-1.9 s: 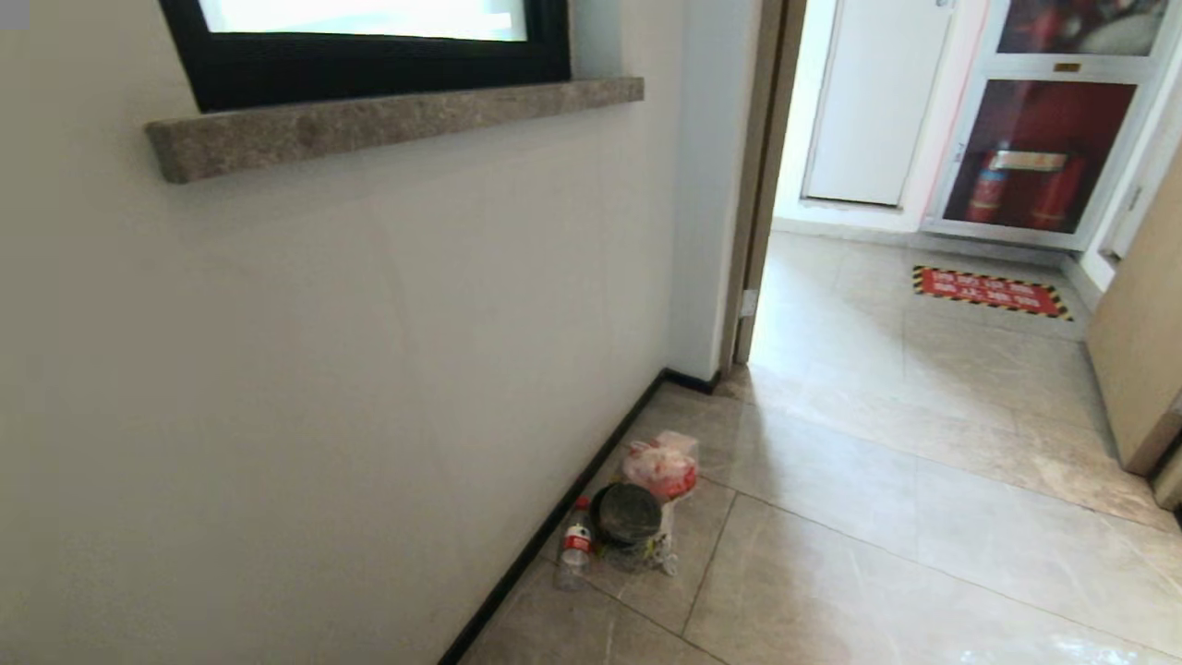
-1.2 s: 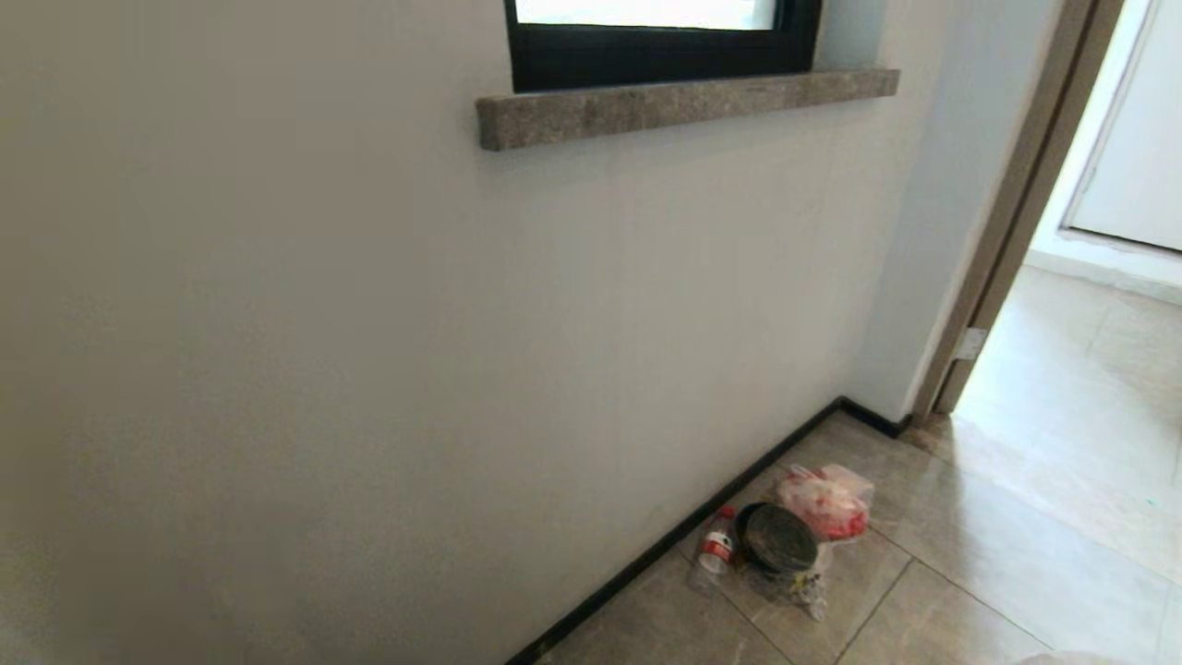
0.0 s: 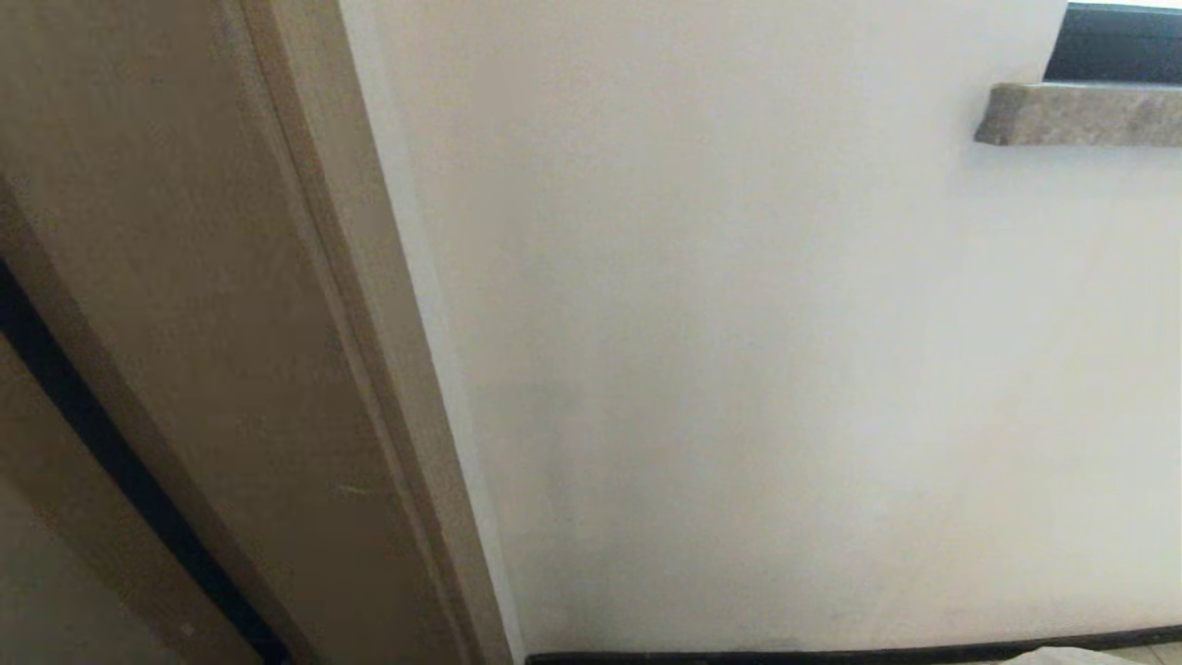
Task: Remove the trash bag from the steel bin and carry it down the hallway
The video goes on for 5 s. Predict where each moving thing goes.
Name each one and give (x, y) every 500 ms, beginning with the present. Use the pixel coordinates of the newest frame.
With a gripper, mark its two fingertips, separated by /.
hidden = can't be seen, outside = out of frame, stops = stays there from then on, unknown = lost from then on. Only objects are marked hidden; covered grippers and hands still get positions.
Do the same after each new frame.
translucent white trash bag: (1066, 658) hidden hidden (1059, 659) (1063, 660) (1051, 653) (1039, 647) (1031, 642) (1024, 635) (1026, 630) (1047, 624)

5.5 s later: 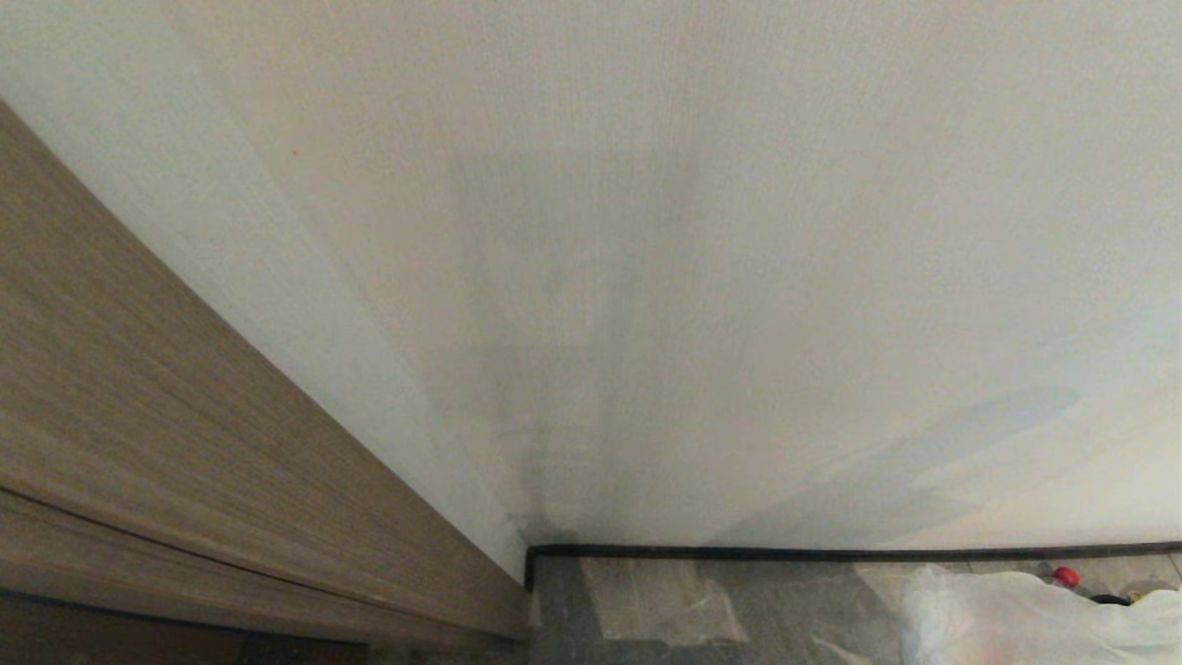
translucent white trash bag: (1040, 624) (1007, 619) (955, 606) (910, 606) (892, 608) (890, 612) (891, 617) stops
robot's right gripper: outside (1071, 584)/(1073, 583) (998, 559)/(1000, 559) (927, 551)/(966, 538) (918, 562)/(991, 538) (945, 544)/(1044, 522) (991, 530)/(1091, 517) (1147, 563)/(1150, 563) outside outside outside

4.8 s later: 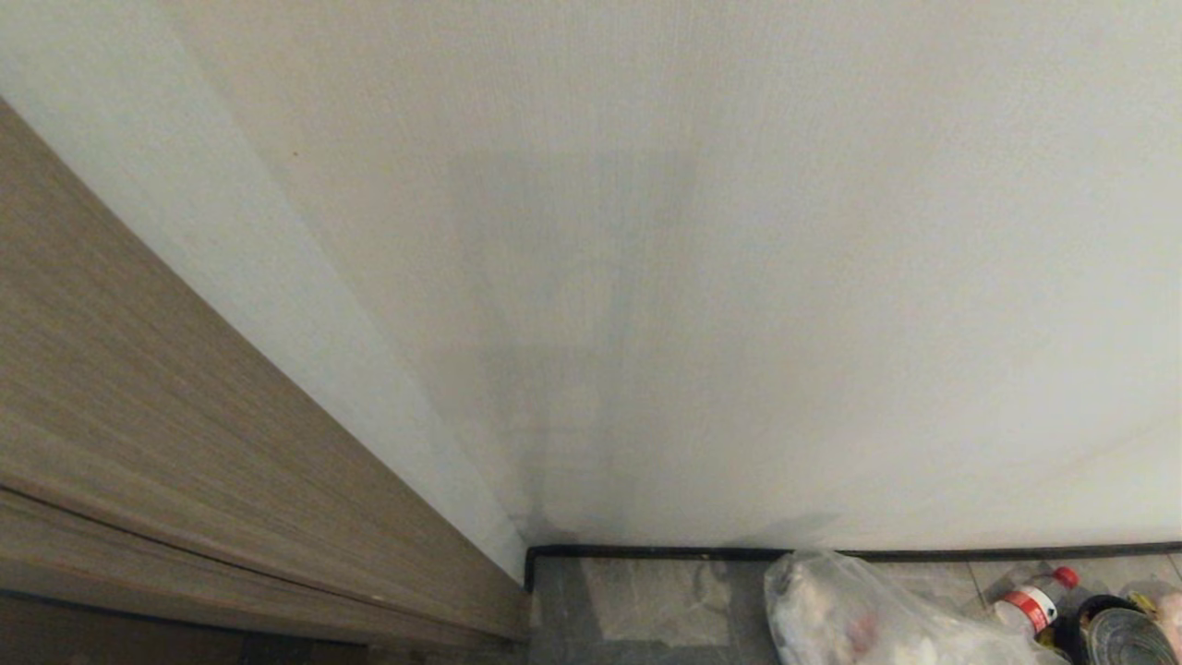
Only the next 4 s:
translucent white trash bag: (898, 619) (898, 619) (898, 619) (892, 623) (881, 631) (854, 641) (838, 649) (830, 655) (824, 659)

